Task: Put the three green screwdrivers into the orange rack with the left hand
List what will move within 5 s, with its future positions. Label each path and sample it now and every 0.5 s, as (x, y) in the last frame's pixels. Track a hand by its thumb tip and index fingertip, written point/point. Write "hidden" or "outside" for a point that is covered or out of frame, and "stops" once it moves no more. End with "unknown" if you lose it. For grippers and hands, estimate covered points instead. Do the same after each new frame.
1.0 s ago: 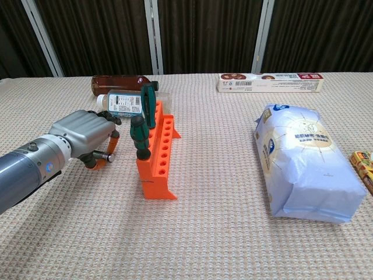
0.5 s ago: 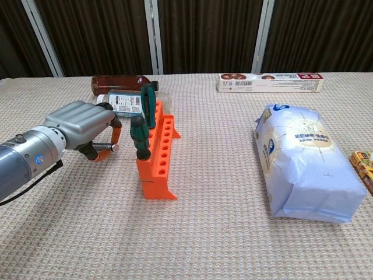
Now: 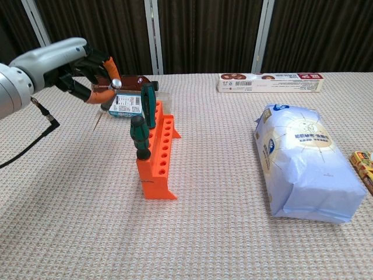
slim dark screwdriver with silver cap: (105, 105) (118, 60) (133, 49) (142, 56) (143, 61) (146, 79) (150, 92) (152, 97) (152, 98) (150, 101) (152, 102)
left robot hand: (114, 92)/(117, 83) (111, 32)/(115, 26) (123, 17)/(127, 12) (133, 24)/(137, 19) (135, 29)/(138, 24) (138, 49)/(141, 44) (144, 64)/(144, 57) (146, 70)/(146, 62) (146, 72)/(146, 63) (149, 74)/(148, 66) (151, 78)/(150, 70)

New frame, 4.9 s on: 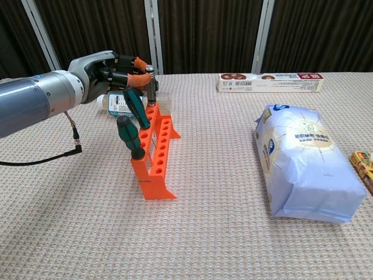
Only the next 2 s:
left robot hand: (150, 78)/(149, 69) (153, 77)/(151, 68) (150, 73)/(151, 56) (133, 52)/(134, 23) (57, 31)/(56, 2)

